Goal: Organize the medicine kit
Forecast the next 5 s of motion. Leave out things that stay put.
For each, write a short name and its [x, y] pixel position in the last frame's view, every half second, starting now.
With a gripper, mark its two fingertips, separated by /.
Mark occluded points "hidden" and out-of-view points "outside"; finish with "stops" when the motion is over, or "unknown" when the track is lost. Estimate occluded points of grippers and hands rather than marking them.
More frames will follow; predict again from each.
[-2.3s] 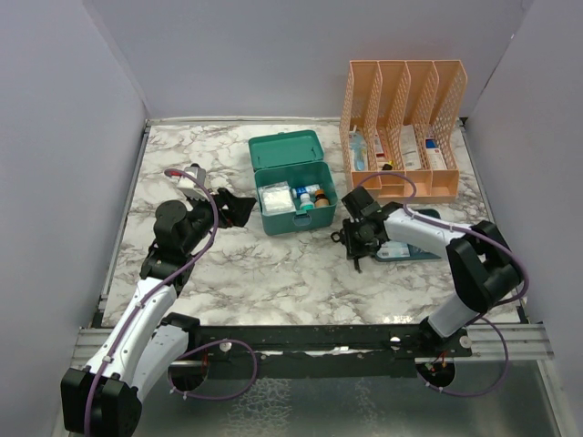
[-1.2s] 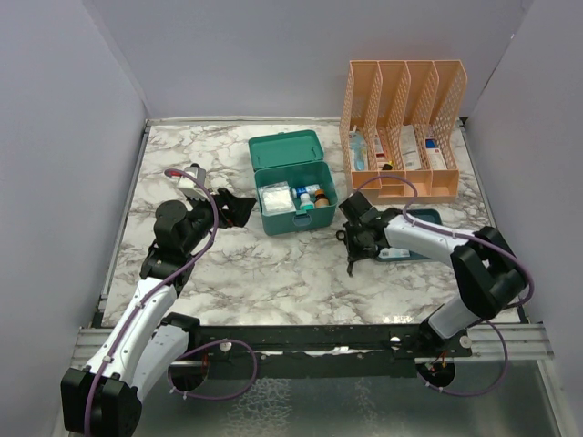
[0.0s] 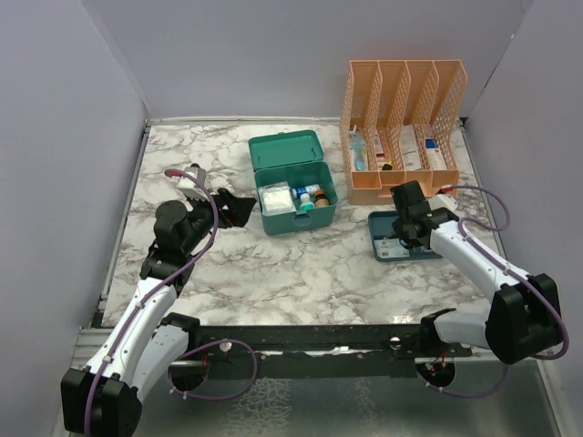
robot's left gripper: [230, 196]/[254, 198] [230, 195]/[254, 198] [235, 188]/[258, 195] [321, 198]/[336, 216] [376, 215]/[386, 232] [386, 221]/[397, 235] [392, 221]/[394, 229] [395, 224]/[398, 238] [393, 232]/[394, 236] [383, 237]/[384, 243] [390, 220]/[395, 237]
robot's right gripper: [401, 228]/[404, 231] [395, 227]/[397, 230] [397, 221]/[401, 231] [406, 216]/[412, 226] [420, 224]/[426, 234] [438, 231]/[443, 241] [438, 233]/[443, 241] [436, 234]/[441, 242] [436, 233]/[440, 239] stops

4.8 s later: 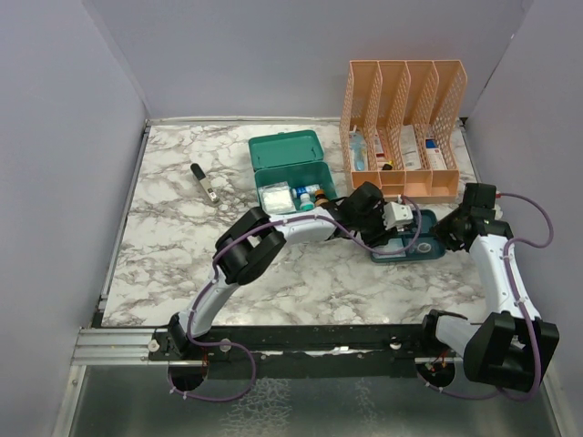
black-handled scissors: hidden hidden hidden hidden hidden hidden [326, 170] [301, 175] [296, 177] stops
dark teal divided tray: [405, 236] [405, 236] [404, 234] [404, 236] [399, 231] [387, 212] [335, 177] [305, 182] [300, 184] stops
robot's left gripper: [384, 231]/[387, 243] [393, 217]/[397, 233] [389, 229]/[391, 237] [389, 234]/[389, 234] [392, 233]/[392, 233] [373, 213]/[373, 213] [319, 180]/[319, 180] [290, 184]/[290, 184] [285, 186]/[285, 186] stops
robot's right gripper: [432, 232]/[437, 238] [431, 233]/[436, 239] [431, 233]/[436, 239] [432, 232]/[436, 238] [447, 196]/[452, 203] [452, 166]/[459, 174] [430, 179]/[437, 187] [415, 196]/[423, 203] [411, 197]/[419, 204] stops

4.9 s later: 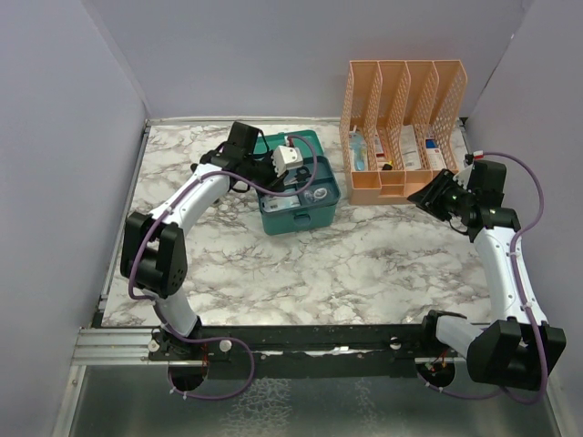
robot's left gripper: [285, 188]/[285, 188] [285, 188]/[285, 188] [284, 189]/[285, 193] [275, 164]/[285, 181] [216, 133]/[247, 135] [221, 149]/[240, 138] [242, 147]/[251, 132] [250, 155]/[256, 140] [255, 144]/[259, 135] [256, 137]/[262, 131] [257, 141]/[265, 138]
robot's right gripper: [410, 197]/[418, 204] [410, 198]/[418, 204] [410, 198]/[418, 204] [408, 198]/[416, 204] [381, 198]/[392, 201] [351, 198]/[364, 199] stops

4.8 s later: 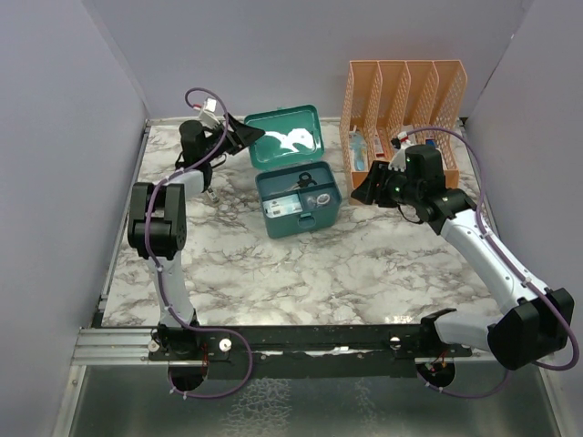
green medicine box with hinged lid: [292, 172] [294, 174] [294, 175] [294, 176] [299, 188] [302, 199] [302, 202] [302, 202] [296, 204] [286, 211] [281, 218]
robot's left gripper: [256, 136]/[263, 131] [256, 139]/[265, 139] [253, 142]/[264, 146] [252, 137]/[262, 143] [257, 149]/[267, 157] [258, 163]/[269, 175] [246, 174]/[264, 178] [245, 194]/[265, 190] [255, 165]/[275, 165] [256, 195]/[269, 196] [253, 202]/[265, 203]
robot's right gripper: [353, 194]/[366, 196] [353, 194]/[366, 196] [353, 197]/[366, 198] [352, 198]/[365, 200] [350, 197]/[362, 198] [349, 200]/[361, 202] [346, 198]/[359, 200] [335, 193]/[349, 195] [328, 193]/[338, 193] [317, 195]/[326, 193] [327, 192]/[344, 195]

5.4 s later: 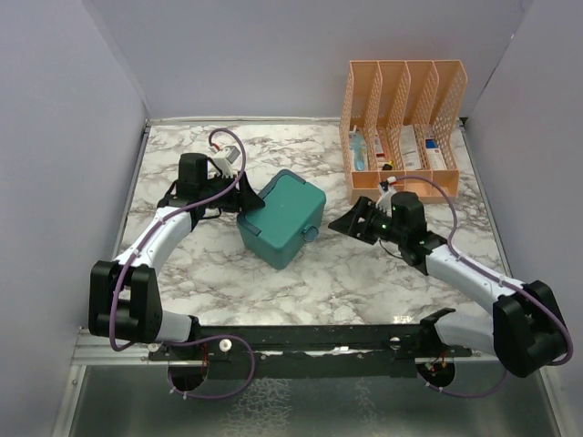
robot's right gripper: [330, 225]/[343, 231] [313, 223]/[323, 229] [305, 226]/[314, 233] [297, 225]/[304, 233] [303, 225]/[311, 233] [300, 224]/[310, 233] [301, 222]/[312, 230] [301, 221]/[311, 229] [302, 221]/[312, 228] [306, 219]/[314, 227] [308, 220]/[312, 224]

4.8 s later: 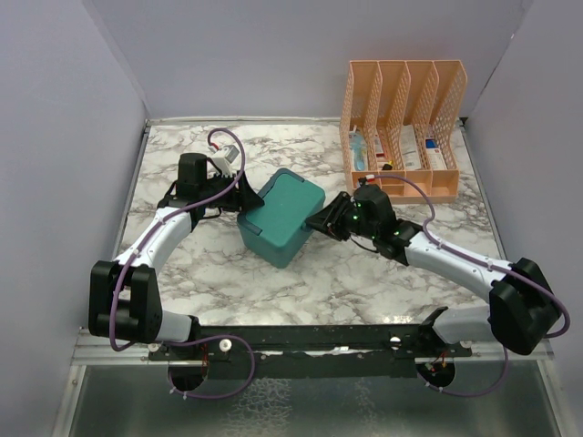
robot's left gripper: [253, 201]/[264, 202] [253, 201]/[264, 202] [253, 200]/[264, 202] [253, 201]/[264, 202] [253, 201]/[264, 202] [252, 201]/[264, 203] [252, 201]/[264, 203] [253, 201]/[264, 203] [253, 201]/[264, 202] [209, 188]/[240, 188] [163, 196]/[202, 199]
robot's right gripper: [308, 220]/[313, 225] [308, 219]/[311, 223] [308, 220]/[312, 223] [309, 223]/[313, 226] [308, 223]/[313, 226] [318, 219]/[329, 225] [317, 227]/[324, 231] [310, 231]/[318, 234] [307, 231]/[314, 233] [337, 216]/[356, 215] [398, 197]/[422, 195]

